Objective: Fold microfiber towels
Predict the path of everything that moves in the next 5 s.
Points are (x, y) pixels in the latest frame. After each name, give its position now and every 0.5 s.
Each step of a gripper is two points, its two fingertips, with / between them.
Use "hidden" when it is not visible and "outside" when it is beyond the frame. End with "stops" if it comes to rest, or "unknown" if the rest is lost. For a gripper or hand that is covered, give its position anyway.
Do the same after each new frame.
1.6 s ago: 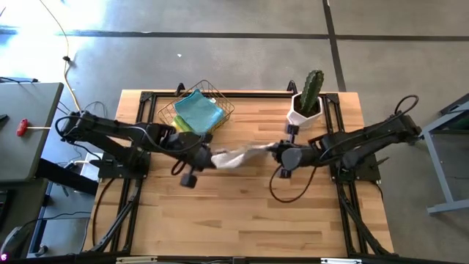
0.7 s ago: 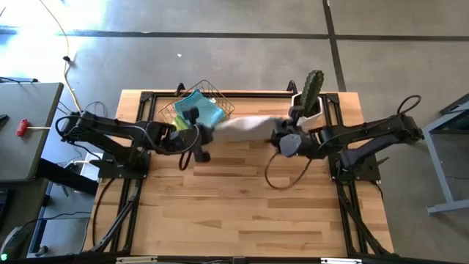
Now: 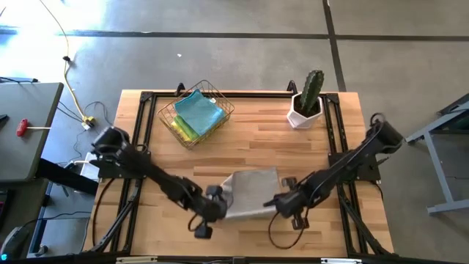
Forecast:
gray microfiber towel: (249, 194) (250, 196) (250, 198) (251, 198) (249, 198) (247, 197) (247, 197) (245, 185) (243, 180) (240, 174) (240, 158)
robot's left gripper: (221, 216)/(221, 216) (220, 212)/(220, 212) (222, 217)/(222, 217) (226, 217)/(226, 217) (222, 218)/(222, 218) (217, 215)/(217, 215) (217, 213)/(217, 213) (220, 184)/(220, 184) (214, 191)/(214, 191) (220, 191)/(220, 191) (216, 164)/(216, 164)
robot's right gripper: (286, 207)/(286, 207) (284, 201)/(284, 201) (267, 211)/(266, 205) (241, 219)/(239, 210) (242, 226)/(240, 218) (262, 231)/(260, 223) (273, 227)/(273, 222) (272, 180)/(272, 180) (265, 184)/(265, 184) (262, 176)/(262, 176) (272, 150)/(272, 150)

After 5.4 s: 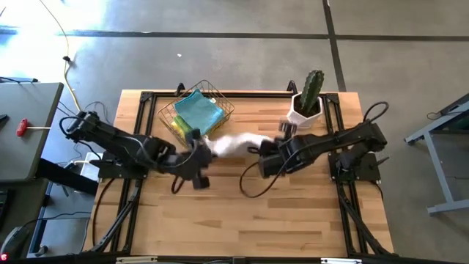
gray microfiber towel: (240, 145) (247, 182) (247, 198) (247, 197) (249, 193) (250, 190) stops
robot's left gripper: (216, 153)/(216, 153) (221, 211)/(221, 211) (217, 227)/(217, 227) (219, 219)/(219, 219) (224, 182)/(224, 182) (219, 175)/(219, 175) (219, 169)/(220, 170) (216, 173)/(217, 180) (215, 185)/(214, 191) (216, 194)/(217, 198) (216, 194)/(217, 198)
robot's right gripper: (274, 140)/(274, 140) (280, 196)/(280, 196) (274, 219)/(274, 219) (271, 213)/(271, 213) (278, 191)/(278, 191) (275, 180)/(275, 180) (275, 180)/(275, 174) (282, 181)/(284, 173) (278, 185)/(282, 179) (274, 186)/(280, 182) (276, 189)/(284, 182)

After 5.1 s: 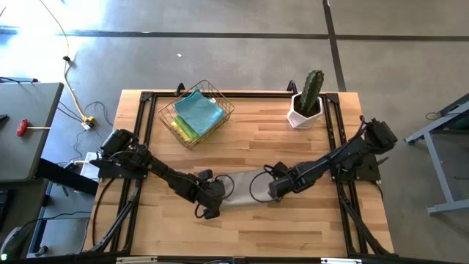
gray microfiber towel: (248, 188) (248, 188) (248, 188) (247, 188) (248, 188) (256, 189) (255, 190) (247, 190) (238, 189) (232, 188) (226, 187)
robot's left gripper: (216, 194)/(217, 198) (217, 194)/(218, 198) (217, 194)/(218, 198) (218, 194)/(219, 197) (217, 193)/(217, 196) (211, 199)/(211, 203) (204, 201)/(204, 205) (207, 194)/(207, 198) (207, 192)/(206, 196) (209, 188)/(209, 192) (208, 188)/(208, 191)
robot's right gripper: (277, 188)/(284, 180) (279, 187)/(286, 182) (272, 185)/(278, 181) (269, 186)/(273, 183) (274, 185)/(274, 185) (285, 178)/(285, 178) (266, 187)/(266, 187) (249, 187)/(249, 187) (237, 187)/(237, 187) (227, 188)/(227, 188) (220, 190)/(220, 190)

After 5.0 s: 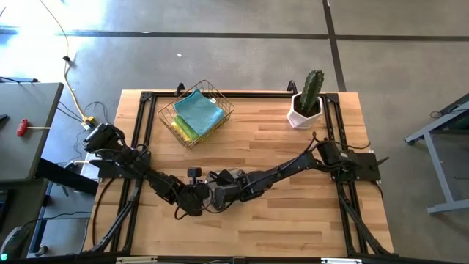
robot's left gripper: (208, 188)/(208, 191) (208, 187)/(208, 190) (208, 186)/(208, 190) (206, 190)/(206, 193) (210, 185)/(211, 189) (219, 184)/(220, 188) (205, 215)/(204, 219) (217, 186)/(217, 189) (213, 194)/(213, 198) (208, 199)/(209, 203) (206, 187)/(207, 191)
robot's right gripper: (220, 190)/(220, 190) (214, 187)/(214, 187) (211, 190)/(214, 186) (228, 186)/(232, 179) (233, 189)/(236, 183) (231, 194)/(233, 188) (231, 193)/(233, 186) (247, 179)/(248, 173) (271, 168)/(273, 162) (249, 178)/(252, 172) (243, 175)/(247, 169)

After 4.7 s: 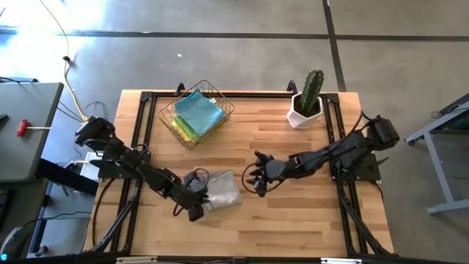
robot's left gripper: (209, 199)/(209, 202) (206, 185)/(208, 188) (208, 182)/(210, 185) (187, 182)/(190, 187) (183, 179)/(187, 183) (184, 177)/(188, 181) (191, 178)/(195, 182) (202, 180)/(205, 183) (199, 184)/(203, 187) (197, 178)/(208, 181) (203, 180)/(213, 181)
robot's right gripper: (246, 182)/(249, 175) (238, 178)/(242, 172) (238, 181)/(240, 173) (263, 174)/(265, 164) (288, 166)/(293, 157) (301, 157)/(306, 150) (292, 171)/(291, 161) stops

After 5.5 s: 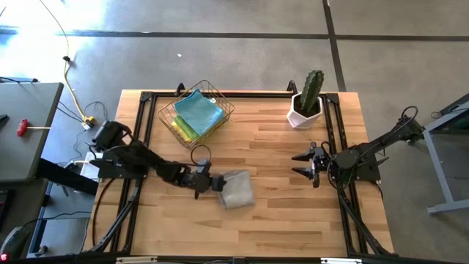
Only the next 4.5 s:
gray microfiber towel: (234, 189) (240, 191) (244, 181) (248, 151) (231, 118) (211, 116) (202, 114) (200, 115) stops
robot's left gripper: (218, 180)/(225, 181) (224, 180)/(227, 181) (234, 177)/(234, 177) (246, 142)/(246, 142) (228, 102)/(228, 102) (193, 97)/(194, 97) (185, 114)/(186, 114) (183, 106)/(191, 110) (199, 117)/(203, 125) (184, 125)/(187, 133)

